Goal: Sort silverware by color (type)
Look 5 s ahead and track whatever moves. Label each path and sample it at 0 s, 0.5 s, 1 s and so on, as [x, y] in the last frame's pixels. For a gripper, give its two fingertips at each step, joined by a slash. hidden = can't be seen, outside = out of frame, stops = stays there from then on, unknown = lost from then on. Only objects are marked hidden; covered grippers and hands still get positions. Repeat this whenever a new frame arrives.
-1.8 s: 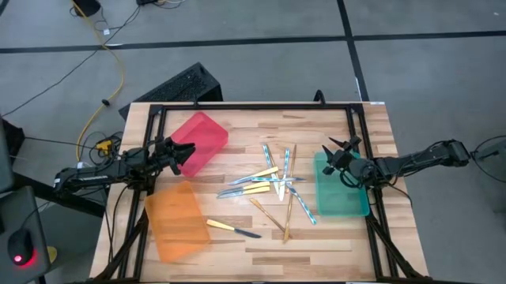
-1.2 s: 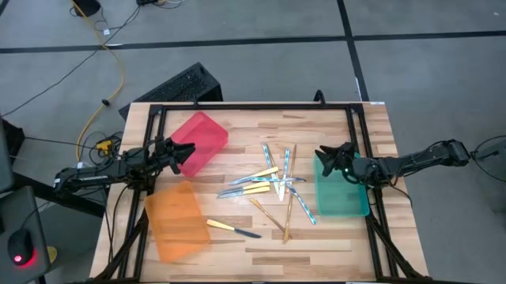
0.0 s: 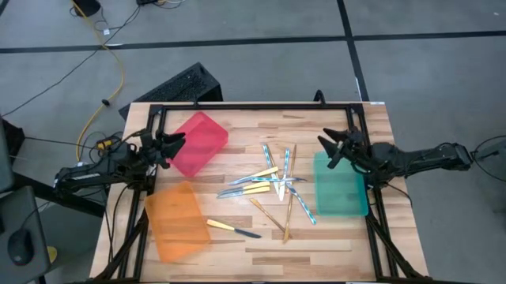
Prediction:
yellow-handled knife: [255, 175] [255, 175] [255, 175] [255, 175] [255, 175] [255, 175] [254, 176] [255, 173] [254, 163] [266, 146] [300, 134]
robot's left gripper: [185, 135]/[186, 140] [179, 135]/[175, 144] [187, 136]/[184, 145] [194, 136]/[192, 146] stops
robot's right gripper: [317, 137]/[323, 129] [310, 139]/[316, 128] [285, 152]/[291, 138] [269, 164]/[272, 151] [258, 175]/[259, 163] [261, 176]/[261, 165] [264, 175]/[264, 164] [266, 174]/[266, 169] [262, 169]/[263, 166] [266, 147]/[268, 145] [304, 134]/[308, 132]

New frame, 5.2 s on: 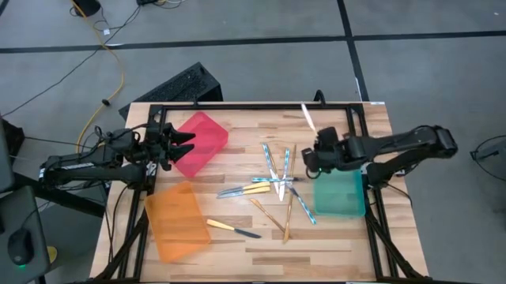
yellow-handled knife: [313, 129] [327, 154] [330, 170] [331, 177] [332, 183] [333, 187] stops
robot's right gripper: [316, 140]/[320, 139] [329, 164]/[334, 163] [337, 186]/[341, 185] [336, 190]/[340, 189] [334, 193]/[338, 192] [333, 196]/[341, 194] [334, 194]/[342, 192] [323, 182]/[331, 179] [299, 171]/[305, 165] [266, 175]/[269, 165] [267, 179]/[268, 171]

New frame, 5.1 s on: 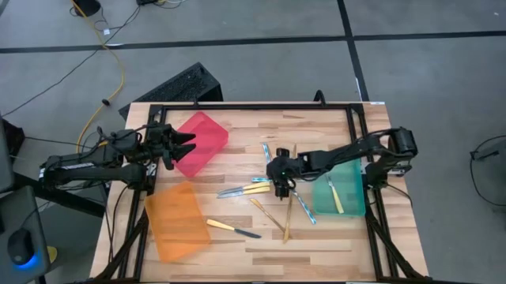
blue patterned knife: [278, 179] [278, 179] [278, 179] [277, 174] [271, 168] [257, 175] [243, 182] [225, 194] [204, 210] [183, 226] [183, 225]
robot's left gripper: [195, 136]/[196, 145] [194, 135]/[196, 143] [194, 135]/[196, 142] [194, 135]/[196, 142] [194, 135]/[195, 142] [194, 135]/[195, 142] [193, 130]/[194, 137] [191, 128]/[191, 135] [181, 122]/[176, 128] [173, 119]/[166, 125] [172, 119]/[165, 125]
robot's right gripper: [269, 180]/[269, 172] [272, 185]/[271, 177] [272, 182]/[272, 180] [271, 172]/[272, 171] [260, 162]/[261, 161] [245, 165]/[245, 164] [240, 173]/[240, 171] [206, 199]/[206, 197] [188, 213]/[187, 210] [178, 229]/[177, 228] [175, 226]/[174, 225]

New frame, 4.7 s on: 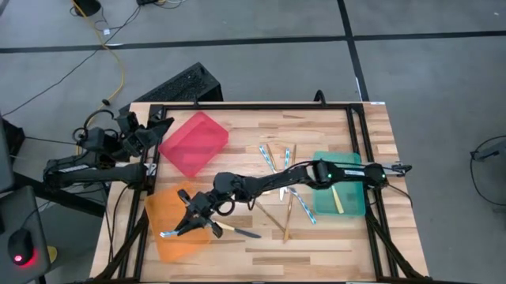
blue patterned knife: [183, 230] [184, 221] [185, 215] [187, 215] [182, 215] [173, 214] [171, 203] [172, 202] [172, 199] stops
robot's left gripper: [173, 119]/[166, 125] [172, 119]/[165, 125] [170, 117]/[163, 122] [169, 114]/[162, 119] [168, 113]/[162, 117] [166, 108]/[160, 111] stops
robot's right gripper: [177, 233]/[175, 232] [177, 227]/[175, 225] [180, 218]/[179, 216] [183, 220]/[182, 218] [177, 213]/[176, 211] [166, 221]/[165, 219] [168, 202]/[168, 201] [168, 200]/[168, 199] [169, 198]/[169, 197] [170, 196]/[171, 195] [172, 196]/[172, 195]

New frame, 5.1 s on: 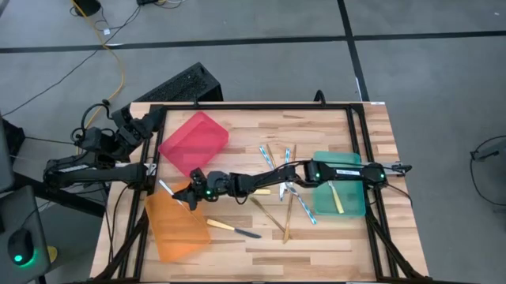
blue patterned knife: [176, 197] [175, 201] [176, 203] [176, 205] [177, 212] [179, 219] stops
robot's left gripper: [166, 108]/[160, 111] [166, 108]/[160, 110] [166, 108]/[160, 110] [166, 108]/[160, 111] [166, 108]/[160, 111] [167, 109]/[161, 111] [170, 110]/[165, 114] [176, 116]/[173, 121] [179, 121]/[176, 126] stops
robot's right gripper: [172, 196]/[173, 195] [170, 197]/[172, 194] [170, 199]/[172, 194] [170, 201]/[171, 193] [173, 197]/[174, 187] [176, 195]/[177, 185] [184, 191]/[185, 180] [227, 186]/[228, 177] [255, 183]/[255, 173] [272, 166]/[272, 156] [290, 159]/[295, 151]

